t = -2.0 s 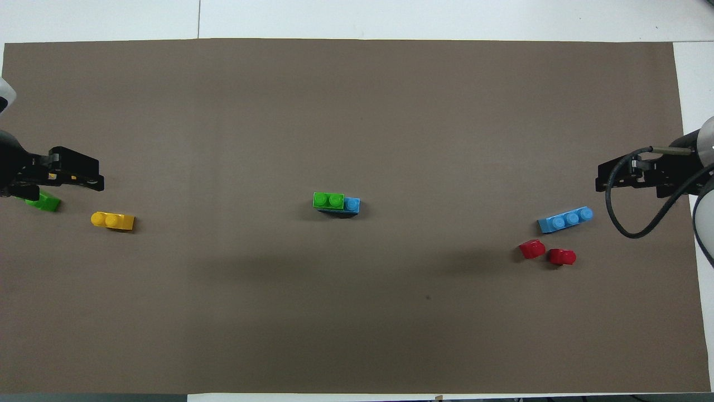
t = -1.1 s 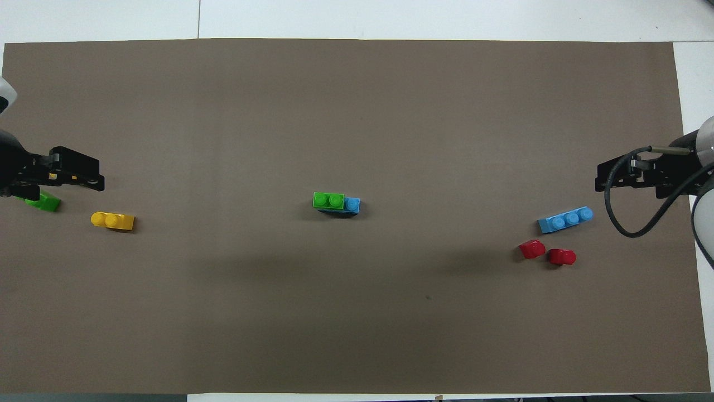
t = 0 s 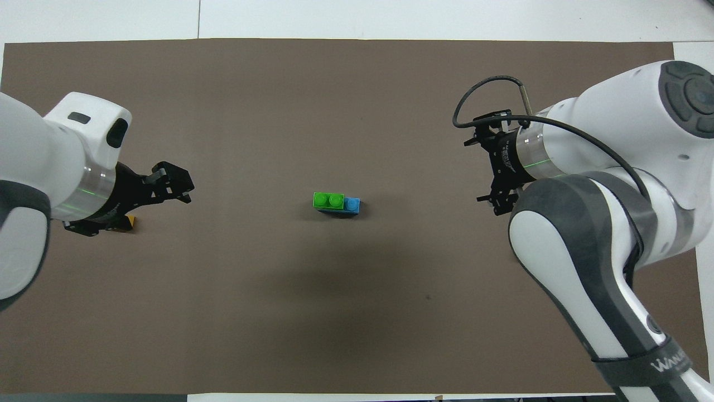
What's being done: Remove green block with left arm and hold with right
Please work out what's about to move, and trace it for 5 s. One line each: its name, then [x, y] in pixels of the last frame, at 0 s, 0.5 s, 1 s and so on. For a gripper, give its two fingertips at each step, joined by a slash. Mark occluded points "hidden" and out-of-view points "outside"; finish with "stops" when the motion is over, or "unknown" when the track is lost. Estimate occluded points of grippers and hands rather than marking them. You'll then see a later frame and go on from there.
robot's left gripper: [183, 195]/[129, 221] [242, 201]/[206, 244] [293, 201]/[283, 251] [306, 194]/[307, 239] [310, 184]/[314, 228] [319, 181]/[324, 222] [319, 181]/[324, 222] [318, 182]/[322, 223] [318, 182]/[322, 222] [319, 182]/[323, 222] [321, 192]/[322, 207]
robot's right gripper: [481, 195]/[469, 145] [443, 202]/[436, 154] [422, 208]/[415, 163] [397, 213]/[390, 170] [376, 216]/[371, 174] [367, 217]/[365, 176] [352, 220]/[351, 181] [352, 222]/[351, 184] [352, 211]/[353, 196] stops

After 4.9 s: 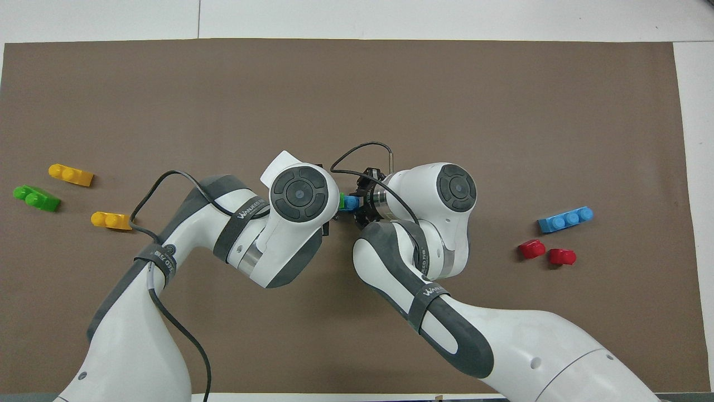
green block: [330, 201] [329, 199] [304, 186] [245, 171] [182, 166] [142, 168] stops
long blue block: [340, 203] [340, 201] [344, 194] [412, 158] [519, 160] [530, 169] [522, 176] stops
robot's left gripper: [321, 192]/[322, 207] [321, 190]/[322, 205] [298, 178]/[300, 194] [242, 162]/[243, 179] [170, 155]/[167, 171] [135, 156]/[130, 171] [133, 154]/[127, 168] [135, 154]/[130, 167] [135, 150]/[127, 168] [134, 139]/[114, 173] [116, 151]/[78, 177]
robot's right gripper: [352, 211]/[353, 196] [353, 209]/[354, 195] [356, 203]/[357, 189] [419, 161]/[419, 146] [548, 165]/[546, 150] [541, 177]/[539, 162] [533, 182]/[531, 168] [532, 187]/[529, 170] [553, 180]/[545, 138] [609, 183]/[573, 148] [678, 200]/[620, 185]

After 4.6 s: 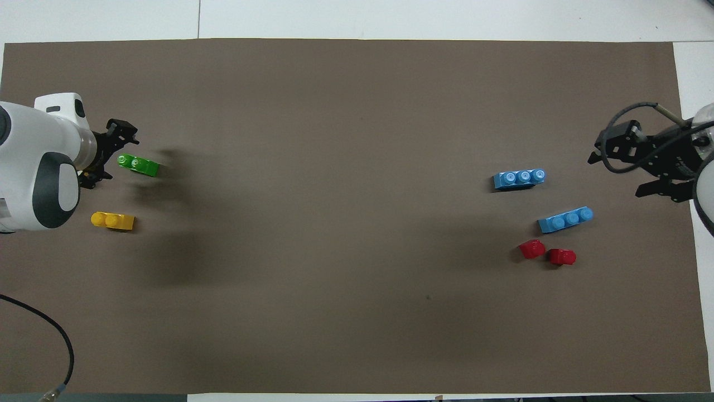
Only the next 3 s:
robot's left gripper: [131, 140]/[108, 172] [112, 157]/[70, 180] [98, 176]/[42, 185] [86, 193]/[24, 201] [93, 197]/[33, 204] [86, 193]/[25, 196] unknown
robot's right gripper: [634, 188]/[590, 158] [680, 198]/[621, 188] [685, 193]/[625, 184] [686, 188]/[626, 179] [691, 178]/[630, 170] [691, 176]/[631, 171] unknown

